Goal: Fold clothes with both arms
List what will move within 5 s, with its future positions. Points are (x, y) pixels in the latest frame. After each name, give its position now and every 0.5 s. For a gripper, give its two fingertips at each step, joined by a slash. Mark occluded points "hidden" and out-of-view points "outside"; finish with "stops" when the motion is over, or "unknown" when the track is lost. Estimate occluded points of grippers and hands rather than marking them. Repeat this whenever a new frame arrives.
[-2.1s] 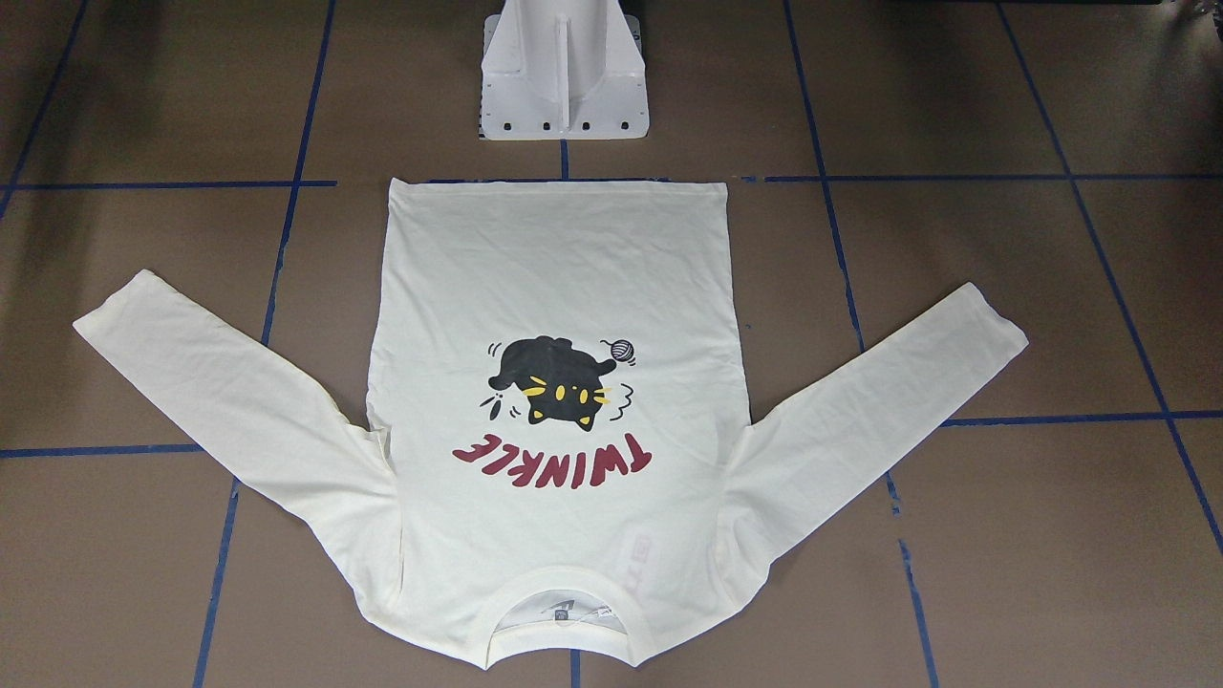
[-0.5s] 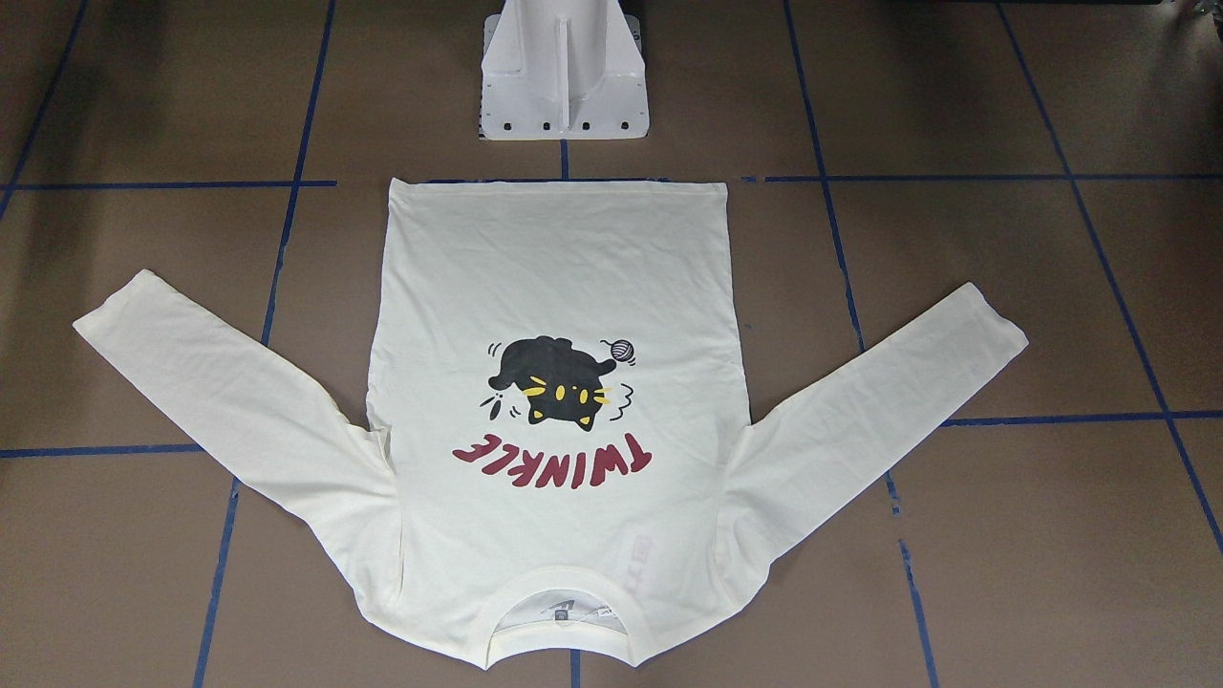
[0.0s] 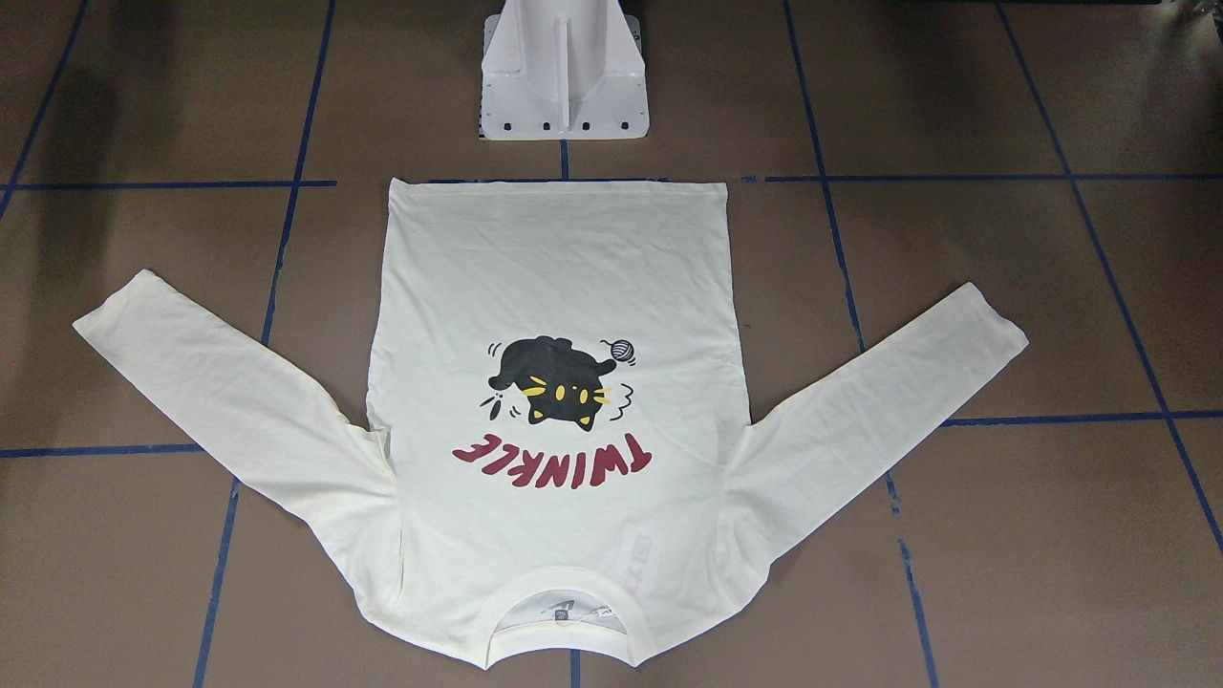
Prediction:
cream long-sleeve cat-print shirt: (554, 422) (554, 422) (554, 422) (554, 422) (554, 422) (557, 422) (568, 423) (583, 423) (598, 424) stops
robot's left gripper: outside outside outside outside outside outside outside outside outside outside/(1179, 330) (1092, 345)/(1031, 334)
robot's right gripper: outside (47, 303)/outside (79, 322)/(15, 321) (98, 329)/(44, 322) (94, 327)/(72, 324) (97, 329)/(97, 329) (191, 341)/(191, 341) (448, 351)/(447, 351) (698, 384)/(697, 384) (768, 361)/(765, 361) (816, 350)/(749, 352)

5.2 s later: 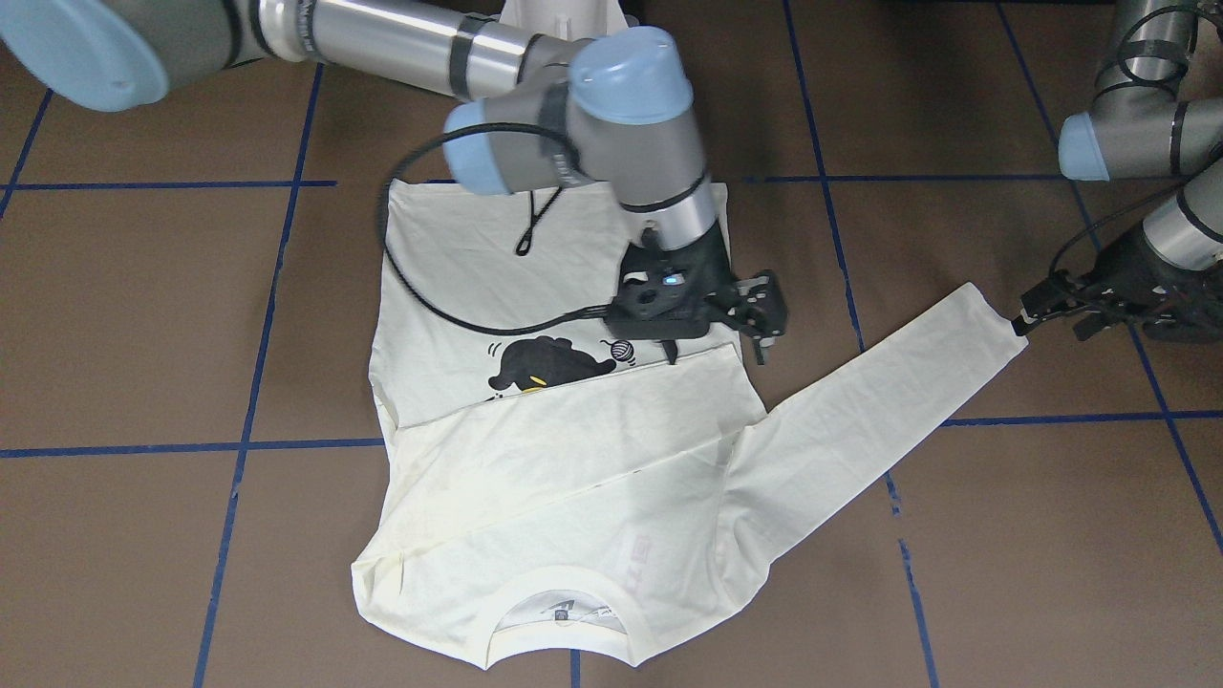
cream long-sleeve cat-print shirt: (606, 424) (606, 424) (606, 424) (606, 424) (606, 424) (598, 424) (585, 424) (573, 424) (567, 424) (561, 423) (556, 422)
robot's left gripper: (1076, 338)/(1018, 333) (1064, 344)/(1013, 344) (1040, 342)/(993, 341) (1037, 342)/(996, 342) (1021, 344)/(1007, 344) (998, 335)/(997, 335) (903, 336)/(902, 336) (635, 347)/(635, 347) (432, 377)/(431, 377) (394, 383)/(373, 382) (481, 359)/(424, 350)
robot's right gripper: (746, 363)/(664, 363) (537, 359)/(464, 357) (497, 354)/(426, 352) (495, 351)/(425, 350) (498, 344)/(427, 344) (493, 330)/(422, 333) (402, 331)/(333, 333) (268, 313)/(202, 316) (142, 274)/(82, 280) (120, 271)/(61, 277) (149, 275)/(89, 278)

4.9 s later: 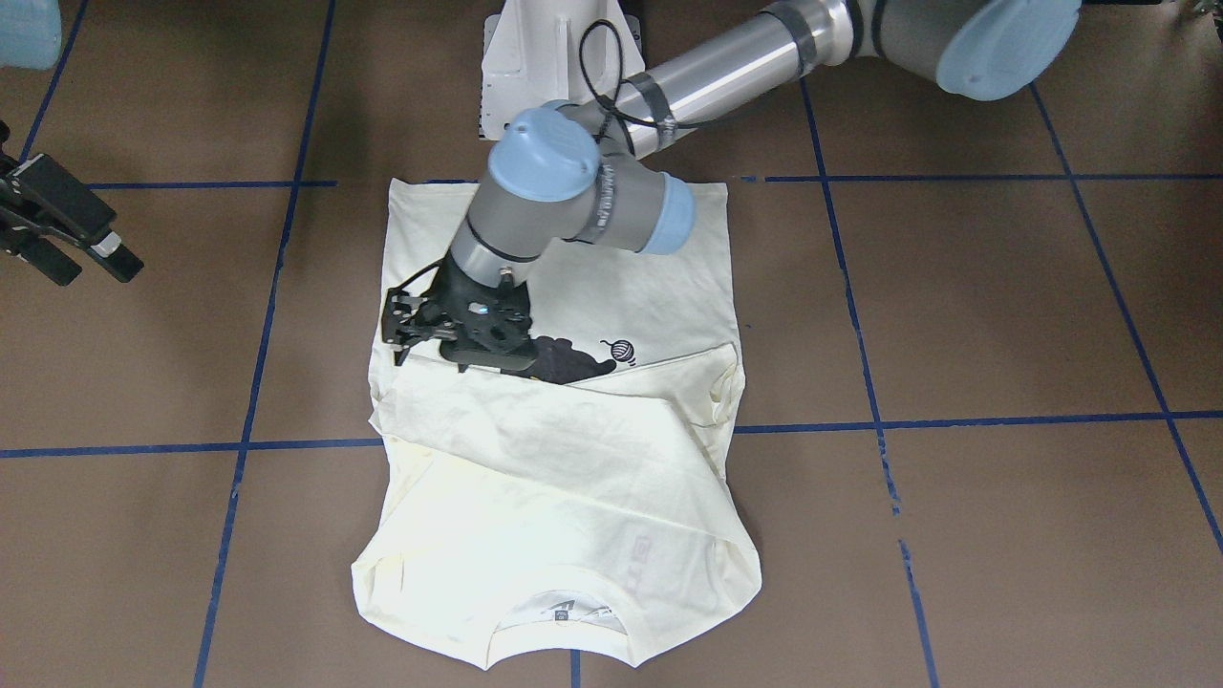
robot's left gripper: (459, 365)/(405, 357) (606, 310)/(543, 290) (660, 277)/(605, 255) (683, 269)/(632, 251) (690, 274)/(639, 258) (703, 273)/(653, 258) (711, 270)/(661, 256) (722, 263)/(673, 257) (732, 203)/(683, 209) (733, 187)/(689, 196) (741, 185)/(705, 196)
robot's right gripper: (138, 275)/(78, 279) (312, 273)/(253, 266) (442, 209)/(388, 197) (439, 187)/(394, 172) (408, 194)/(368, 180) (409, 189)/(390, 182) (401, 187)/(400, 187) (405, 181)/(405, 181) (416, 170)/(415, 170) stops

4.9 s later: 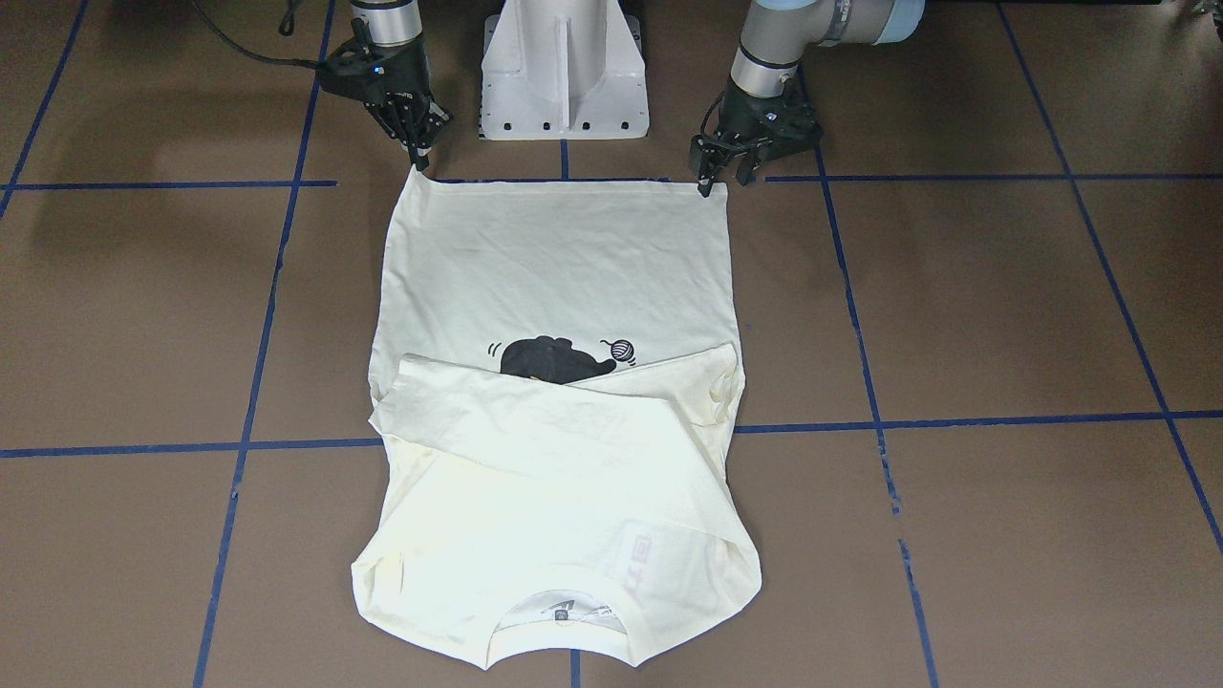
cream long-sleeve cat-print shirt: (556, 420) (556, 420) (556, 420) (556, 420) (558, 407) (561, 388) (561, 387) (561, 405) (560, 423) (563, 430) (566, 436)
robot's left gripper: (739, 185)/(704, 195) (744, 186)/(710, 196) (741, 187)/(710, 196) (731, 189)/(717, 194) (713, 182)/(713, 182) (712, 129)/(712, 129) (708, 90)/(707, 90) (684, 204)/(684, 204) (731, 332)/(730, 332) (783, 431)/(782, 431) (795, 470)/(794, 470)
robot's right gripper: (421, 172)/(420, 172) (419, 175)/(419, 175) (419, 175)/(418, 175) (419, 174)/(419, 174) (420, 171)/(420, 171) (424, 121)/(424, 121) (400, 105)/(400, 105) (385, 225)/(385, 225) (355, 365)/(354, 365) (343, 449)/(342, 449) (359, 482)/(358, 482)

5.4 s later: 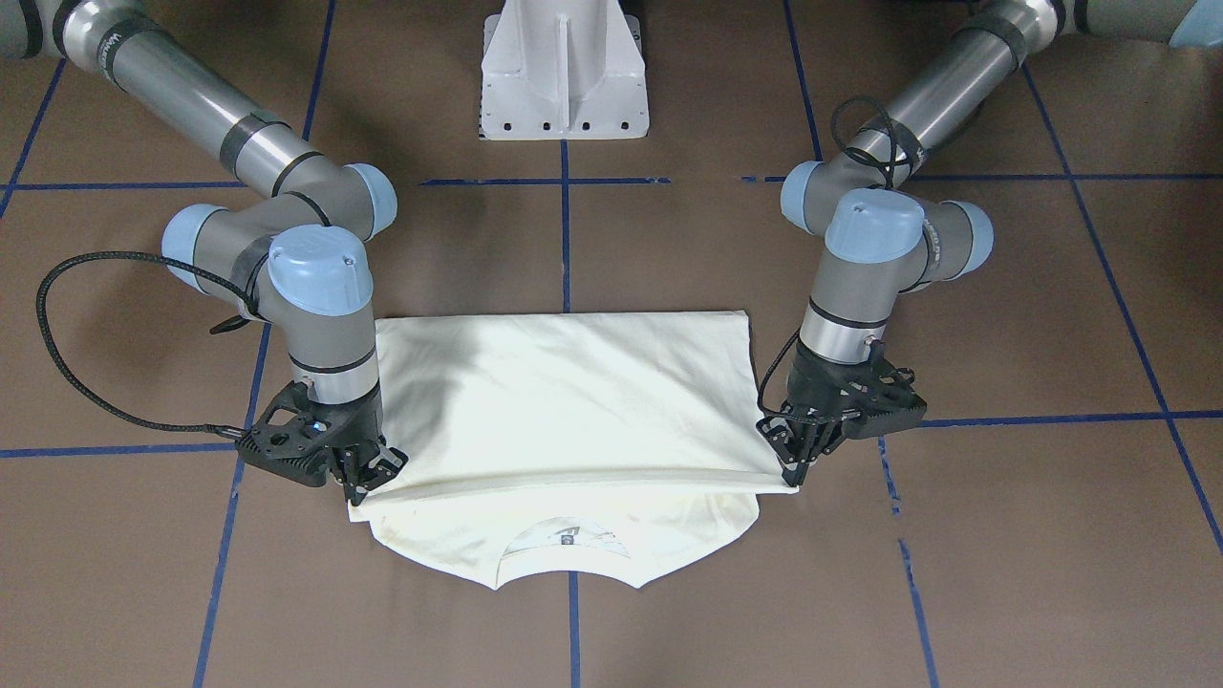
cream long-sleeve cat-print shirt: (568, 441) (568, 441) (568, 441) (568, 441) (568, 441) (568, 441) (564, 438) (549, 421) (533, 404) (515, 375) (494, 333)
robot's left gripper: (792, 483)/(791, 483) (788, 487)/(786, 487) (778, 485)/(766, 486) (771, 481)/(760, 482) (770, 479)/(759, 479) (769, 478)/(758, 478) (769, 478)/(758, 478) (772, 478)/(760, 478) (776, 477)/(764, 477) (771, 474)/(759, 474) (720, 417)/(695, 415)
robot's right gripper: (357, 502)/(357, 502) (363, 511)/(356, 509) (376, 482)/(354, 476) (386, 381)/(349, 370) (400, 342)/(364, 330) (404, 334)/(368, 322) (400, 328)/(369, 318) (388, 323)/(387, 323) (383, 303)/(383, 303) (396, 159)/(395, 159) (410, 79)/(397, 77)

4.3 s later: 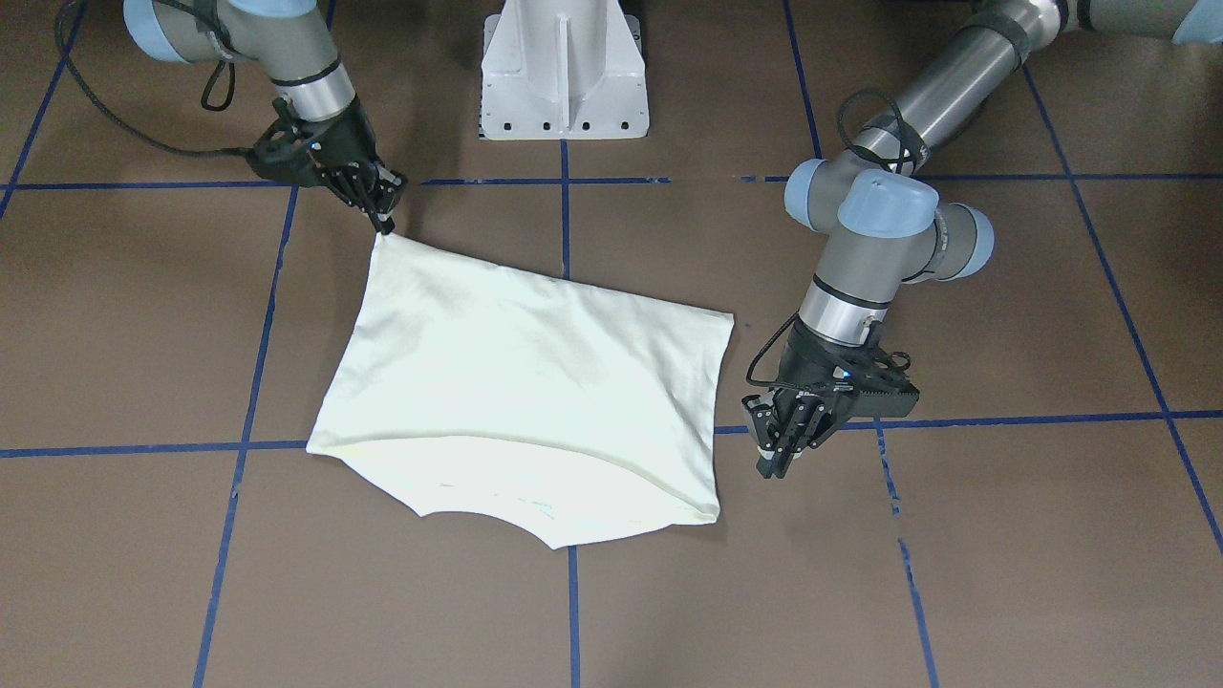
cream long-sleeve cat-print shirt: (526, 396) (504, 353) (482, 311) (466, 279) (466, 279) (466, 279) (492, 313) (526, 357) (559, 400) (568, 411) (569, 411)
robot's left gripper: (774, 476)/(763, 476) (751, 461)/(737, 461) (689, 350)/(655, 344) (660, 279)/(628, 280) (657, 257)/(627, 264) (662, 259)/(633, 267) (658, 276)/(652, 278) (694, 369)/(692, 370) (679, 542)/(677, 543) (703, 497)/(676, 503) (709, 467)/(679, 473)
robot's right gripper: (387, 237)/(386, 237) (397, 97)/(397, 97) (418, 92)/(388, 89) (421, 118)/(367, 114) (453, 157)/(400, 153) (450, 173)/(397, 168) (453, 175)/(400, 170) (456, 178)/(403, 172) (475, 188)/(422, 184) (517, 218)/(467, 212) (501, 260)/(460, 249)

